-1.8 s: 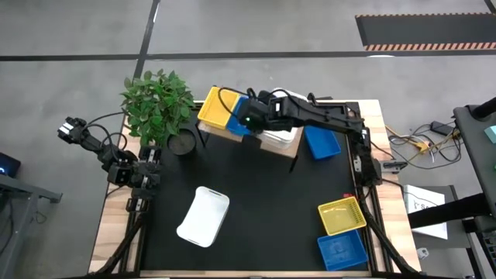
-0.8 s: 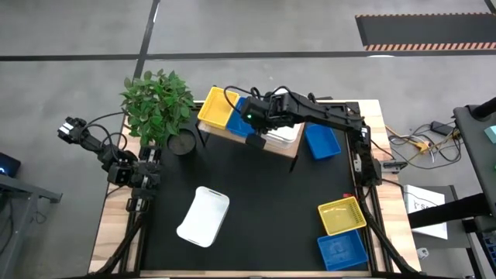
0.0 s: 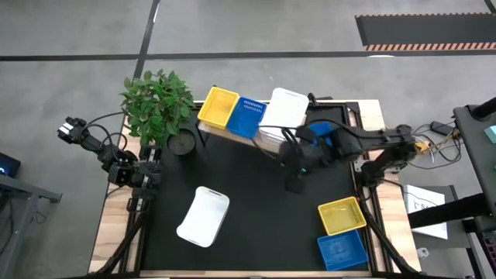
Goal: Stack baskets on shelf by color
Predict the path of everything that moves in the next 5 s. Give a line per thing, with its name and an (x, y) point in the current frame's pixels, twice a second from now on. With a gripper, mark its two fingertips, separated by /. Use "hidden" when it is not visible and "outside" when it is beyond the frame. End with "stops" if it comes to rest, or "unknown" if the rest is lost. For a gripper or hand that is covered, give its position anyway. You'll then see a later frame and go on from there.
blue plastic basket: (322, 140) (322, 140) (322, 140) (322, 140) (322, 140) (322, 141) (328, 161) (305, 207) (274, 158) (242, 109) (244, 108)
right gripper: (285, 155)/(296, 158) (311, 162)/(323, 165) (317, 155)/(330, 157) (317, 145)/(330, 146) (316, 141)/(327, 143) (315, 144)/(319, 145) (315, 160)/(318, 161) (305, 197)/(308, 198) (278, 157)/(281, 158) (251, 116)/(254, 118) (253, 112)/(256, 113)

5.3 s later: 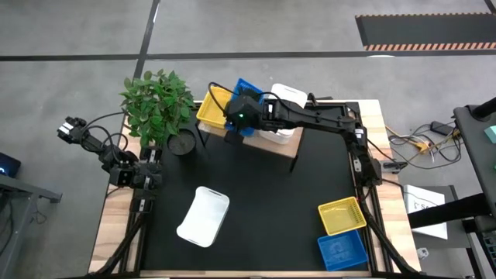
left gripper: (146, 221)/(133, 219) (146, 221)/(133, 219) (146, 221)/(133, 219) (146, 221)/(133, 219) (146, 221)/(133, 219) (146, 221)/(133, 219) (147, 221)/(133, 219) (148, 220)/(135, 219) (156, 218)/(143, 218) (186, 209)/(178, 215) (216, 200)/(213, 213)
right gripper: (253, 109)/(257, 111) (252, 112)/(255, 114) (252, 114)/(257, 116) (251, 116)/(260, 119) (254, 117)/(264, 120) (261, 118)/(269, 121) (267, 120)/(274, 122) (268, 120)/(275, 123) (271, 127)/(278, 130) (279, 159)/(287, 165) (287, 190)/(296, 199)

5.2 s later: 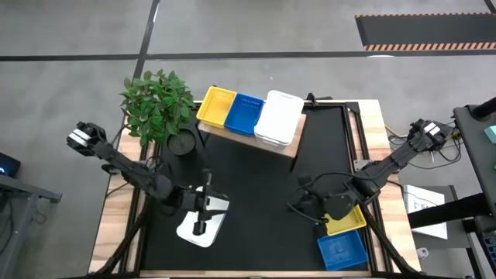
white plastic basket: (203, 216) (203, 216) (203, 216) (203, 216) (203, 216) (203, 216) (203, 216) (209, 216) (227, 214) (253, 206) (275, 186)
left gripper: (228, 197)/(227, 212) (230, 202)/(228, 219) (249, 211)/(243, 226) (252, 222)/(244, 234) (214, 231)/(205, 234) (198, 228)/(184, 228) (195, 226)/(182, 222) (193, 225)/(190, 224) (209, 225)/(206, 225) (231, 220)/(229, 222) (251, 204)/(250, 207)
right gripper: (291, 203)/(300, 213) (287, 201)/(295, 198) (297, 192)/(303, 187) (307, 188)/(310, 183) stops

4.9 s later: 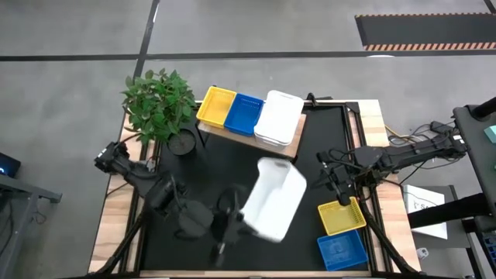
white plastic basket: (273, 199) (282, 134) (277, 114) (274, 106) (276, 104) (278, 105) (281, 108) (279, 112) stops
left gripper: (248, 216)/(246, 219) (264, 154)/(263, 157) (273, 141)/(272, 144) (279, 137)/(278, 140) (281, 136)/(279, 139) (280, 137)/(278, 140) (279, 137)/(278, 140) (280, 135)/(278, 141) (281, 131)/(278, 143) (277, 131)/(275, 148) (269, 156)/(266, 173)
right gripper: (309, 188)/(313, 184) (315, 186)/(319, 182) (315, 186)/(318, 182) (315, 186)/(318, 182) (315, 186)/(318, 182) (315, 186)/(318, 182) (315, 186)/(318, 182) (315, 186)/(318, 182) (315, 186)/(318, 182) (313, 183)/(316, 180) (303, 170)/(306, 168)

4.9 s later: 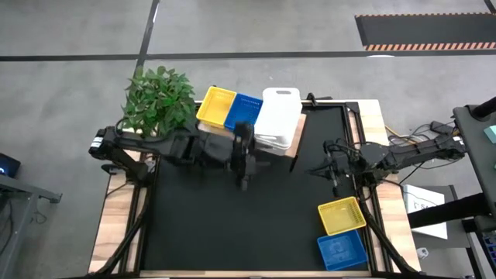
left gripper: (271, 147)/(269, 164) (258, 190)/(253, 206) (248, 193)/(245, 210) (242, 193)/(241, 211) stops
right gripper: (305, 173)/(308, 170) (296, 160)/(298, 157) (289, 146)/(290, 143) (287, 131)/(288, 129) (285, 125)/(286, 123) (277, 127)/(278, 125) (273, 125)/(275, 123) (272, 121)/(275, 119) (274, 120)/(277, 119) (276, 120)/(279, 119) (286, 142)/(291, 141)

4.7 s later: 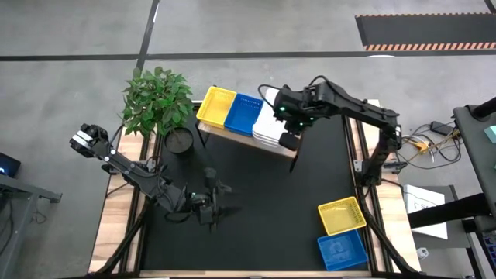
yellow plastic basket: (342, 215) (342, 215) (342, 215) (342, 215) (338, 210) (306, 204) (274, 196) (261, 191) stops
left gripper: (241, 190)/(240, 208) (240, 189)/(240, 207) (240, 188)/(239, 207) (240, 188)/(239, 207) (240, 188)/(239, 207) (240, 188)/(239, 206) (239, 188)/(239, 206) (240, 188)/(239, 206) (245, 192)/(241, 207) (254, 199)/(244, 206) (254, 200)/(243, 201)
right gripper: (277, 120)/(281, 119) (292, 156)/(298, 157) (310, 192)/(318, 191) (320, 214)/(330, 211) (321, 214)/(327, 212) (294, 210)/(297, 209) (265, 205)/(270, 205) (263, 202)/(270, 197) (280, 203)/(284, 191) (291, 202)/(290, 191) (295, 201)/(293, 189)

